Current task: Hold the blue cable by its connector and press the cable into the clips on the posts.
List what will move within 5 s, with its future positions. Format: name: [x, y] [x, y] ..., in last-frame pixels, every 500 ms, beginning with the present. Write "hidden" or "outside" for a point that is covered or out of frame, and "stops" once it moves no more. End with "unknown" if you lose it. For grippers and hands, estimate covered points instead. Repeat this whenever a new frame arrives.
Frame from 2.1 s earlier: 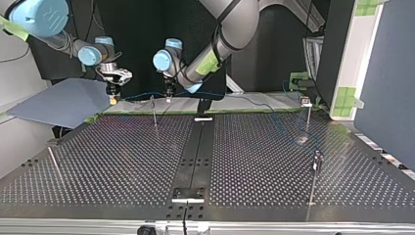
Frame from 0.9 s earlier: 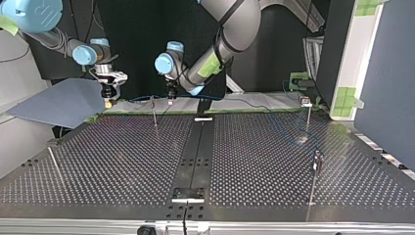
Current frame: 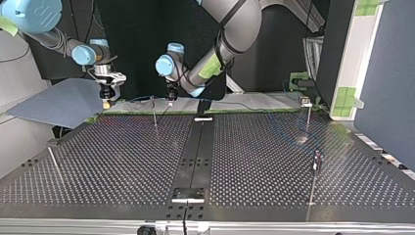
blue cable: [225, 103] [222, 112] [220, 116] [218, 119] [217, 122] [217, 122] [218, 119] [219, 116] [220, 111] [221, 98] [221, 95]
robot's left gripper: [171, 105] [169, 112] [170, 113] [176, 113] [173, 118] [174, 118] [173, 117] [173, 113] [166, 111] [169, 101] [168, 85]
robot's right gripper: [110, 105] [108, 110] [102, 118] [101, 120] [104, 121] [105, 122] [105, 122] [106, 121] [106, 121] stops

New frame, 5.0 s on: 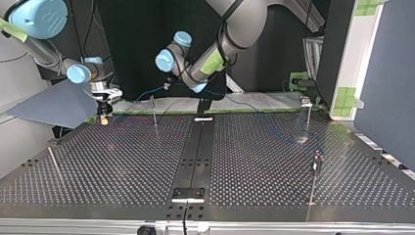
robot's left gripper: [169, 85] [163, 91] stops

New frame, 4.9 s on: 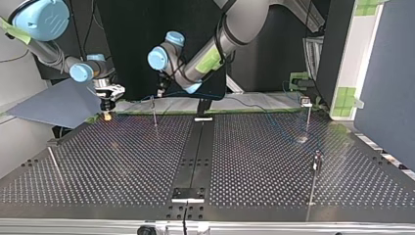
blue cable: [223, 97] [225, 94] [227, 91] stops
robot's left gripper: [162, 93] [163, 91] [169, 89] [173, 78] [165, 75] [168, 82] [174, 83] [175, 77] [169, 81] [173, 84] [175, 81]
robot's right gripper: [112, 116] [116, 108] [124, 100] [121, 99] [122, 95] [123, 94] [124, 94] stops

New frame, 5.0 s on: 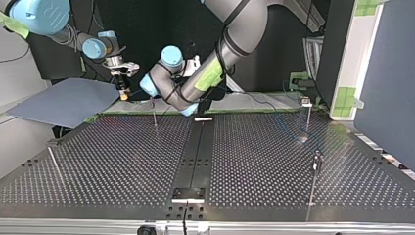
blue cable: [229, 91] [229, 91] [230, 92] [230, 94] [231, 94] [231, 94] [231, 94] [231, 90] [230, 89] [229, 90] [225, 80]
robot's left gripper: [175, 81] [175, 82] [178, 85] [182, 85] [188, 86] [186, 88] [186, 88] [187, 89] [187, 92] [184, 96] [176, 78]
robot's right gripper: [127, 96] [127, 96] [129, 96] [128, 96] [128, 96] [128, 97] [127, 97] [127, 97] [126, 97] [122, 98] [119, 98]

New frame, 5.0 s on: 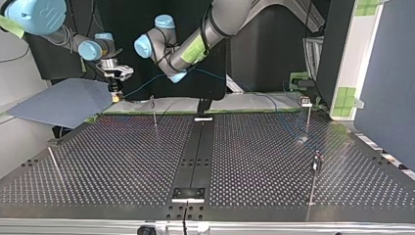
blue cable: [225, 80] [223, 86] [222, 90] [223, 94] [225, 98] [225, 99] [225, 100] [225, 102] [224, 103] [224, 105] [223, 108]
robot's left gripper: [176, 78] [167, 83] [167, 88] [167, 97] [173, 102] [174, 103] [174, 103] [173, 108] [174, 107] [175, 112] [177, 112]
robot's right gripper: [119, 98] [115, 98] [112, 101] [111, 104] [112, 106] [112, 107] [112, 107] [109, 108] [109, 110] [110, 111] [110, 115]

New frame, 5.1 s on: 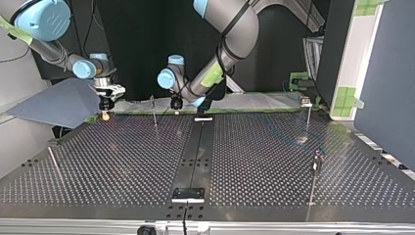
blue cable: [222, 109] [222, 110] [222, 104] [222, 98] stops
robot's left gripper: [178, 113] [175, 115] [172, 111] [167, 108] [167, 97] [159, 96] [159, 93] [157, 94] [159, 93] [153, 93] [152, 99]

